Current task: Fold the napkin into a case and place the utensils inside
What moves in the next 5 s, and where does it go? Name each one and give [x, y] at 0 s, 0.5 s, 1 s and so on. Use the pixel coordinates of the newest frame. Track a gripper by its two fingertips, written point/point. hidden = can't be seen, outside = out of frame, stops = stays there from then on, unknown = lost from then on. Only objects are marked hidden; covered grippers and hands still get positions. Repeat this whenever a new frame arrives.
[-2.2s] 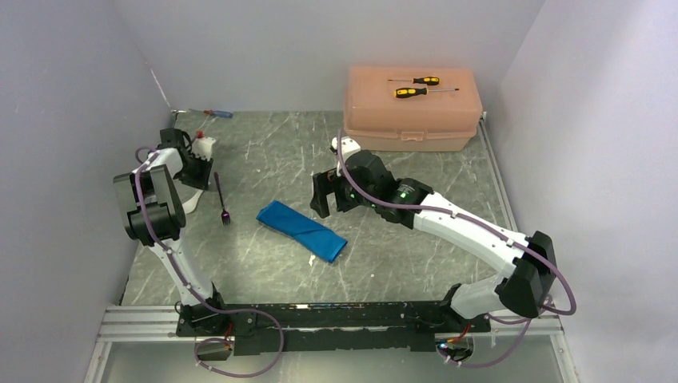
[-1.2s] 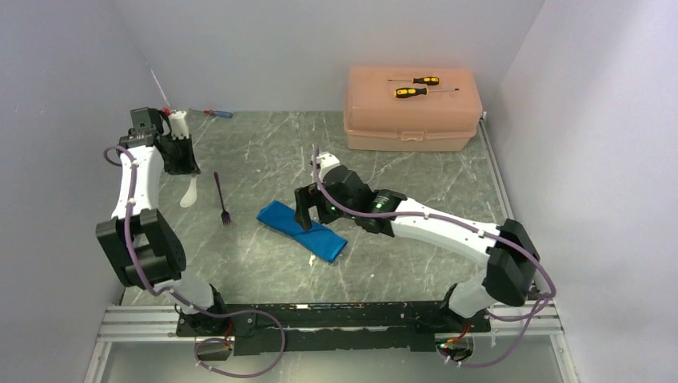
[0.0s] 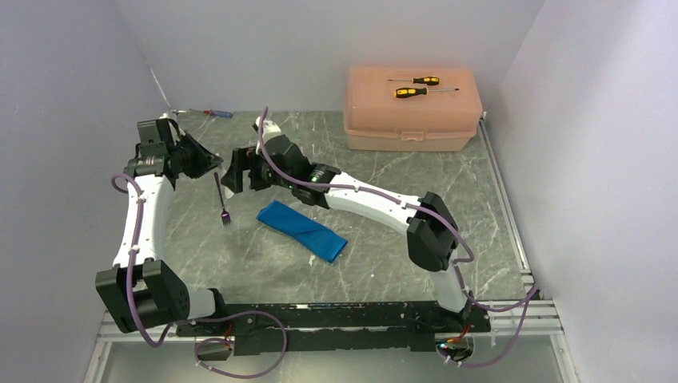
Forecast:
white spoon: [225, 181] [241, 175] [257, 169] [298, 200] [330, 247] [328, 248] [322, 245] [315, 240] [311, 238] stops
left gripper: [217, 166]/[222, 161] [219, 168]/[229, 158] [221, 169]/[236, 155] [235, 180]/[256, 175] [261, 202]/[275, 204] [263, 207]/[271, 208] [263, 208]/[269, 210] [263, 208]/[269, 210] [260, 205]/[270, 207] [256, 198]/[271, 203] [247, 192]/[267, 199]
right gripper: [222, 181]/[234, 194] [245, 179]/[253, 188] [267, 178]/[271, 183] [310, 207]/[313, 210] [344, 249]/[349, 250] [342, 251]/[346, 251] [335, 247]/[340, 247] [326, 242]/[331, 242] [320, 239]/[329, 238] [315, 232]/[332, 231] [310, 226]/[335, 224]

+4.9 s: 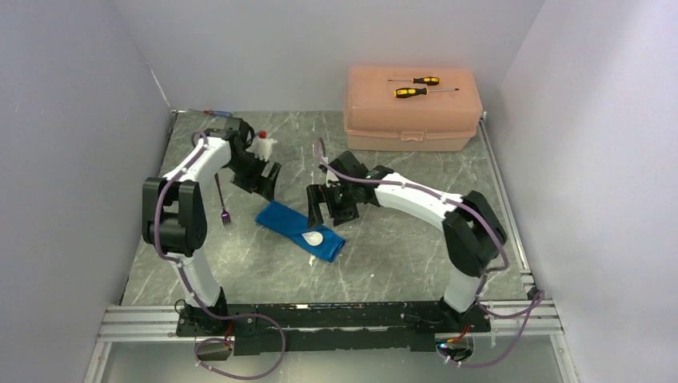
purple fork: [221, 199] [221, 199] [221, 199] [221, 199] [221, 199] [221, 199] [221, 202] [230, 219] [239, 236] hidden [248, 227]
left gripper: [252, 193]/[272, 200] [214, 193]/[238, 198] [192, 201]/[218, 200] [177, 201]/[202, 196] [196, 201]/[218, 198] [211, 201]/[227, 200] [218, 202]/[222, 201] [224, 210]/[228, 208] [229, 217]/[234, 214] [228, 221]/[236, 215] [219, 212]/[232, 207]
right gripper: [310, 226]/[335, 225] [299, 215]/[317, 219] [262, 196]/[273, 217] [222, 190]/[237, 215] [230, 201]/[247, 226] [236, 209]/[254, 233] [237, 213]/[255, 236] [238, 227]/[254, 247] [238, 241]/[252, 258] [245, 242]/[253, 251] [251, 241]/[255, 245]

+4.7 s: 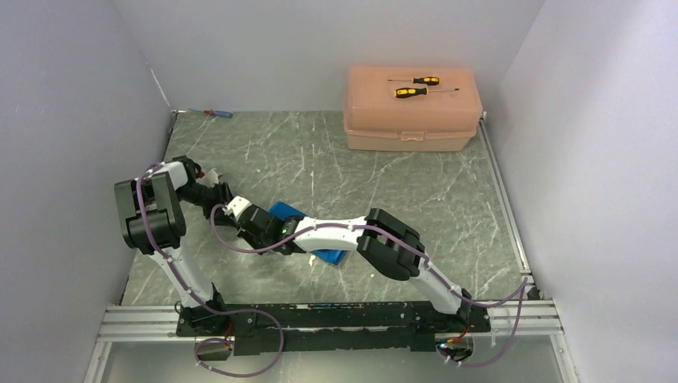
purple fork: hidden [248, 227] [270, 211] [275, 200] [270, 195] [264, 193] [263, 193] hidden [270, 169] stops
left gripper: [227, 223]/[237, 215] [212, 201]/[227, 199] [223, 190]/[237, 189] [218, 197]/[237, 191] [226, 194]/[234, 152] [231, 187]/[238, 150] [239, 189]/[246, 167] [243, 184]/[248, 172] [245, 168]/[249, 161] [247, 157]/[250, 150] [247, 156]/[250, 149]
right gripper: [248, 242]/[253, 246] [253, 240]/[257, 243] [281, 227]/[286, 230] [289, 215]/[293, 219] [286, 211]/[290, 214] [281, 209]/[284, 212] [280, 208]/[284, 211] [277, 192]/[266, 227] [294, 176]/[295, 211] [303, 176]/[314, 188] [294, 185]/[295, 190]

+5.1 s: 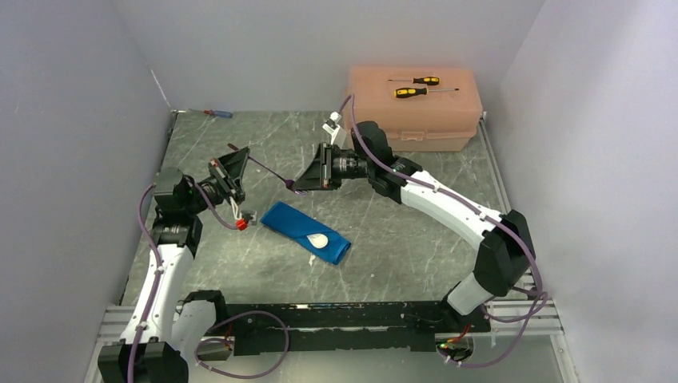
purple fork: [267, 169] [297, 189] [336, 240] [338, 250] [334, 247] [324, 243] [315, 240] [309, 236] stops
left gripper: [247, 156]/[250, 149] [247, 181]/[249, 161] [252, 208]/[263, 207] [260, 211]/[267, 211] [263, 216]/[269, 216] [263, 216]/[269, 216] [263, 216]/[269, 216] [263, 216]/[271, 216] [256, 213]/[268, 215] [242, 208]/[256, 207] [236, 208]/[246, 199]
right gripper: [292, 186]/[295, 190] [323, 202]/[326, 206] [359, 248]/[363, 252] [360, 256]/[364, 260] [353, 253]/[357, 256] [341, 250]/[345, 253] [331, 247]/[335, 250] [323, 242]/[329, 244] [328, 231]/[339, 234] [369, 208]/[391, 218] [432, 190]/[474, 211]

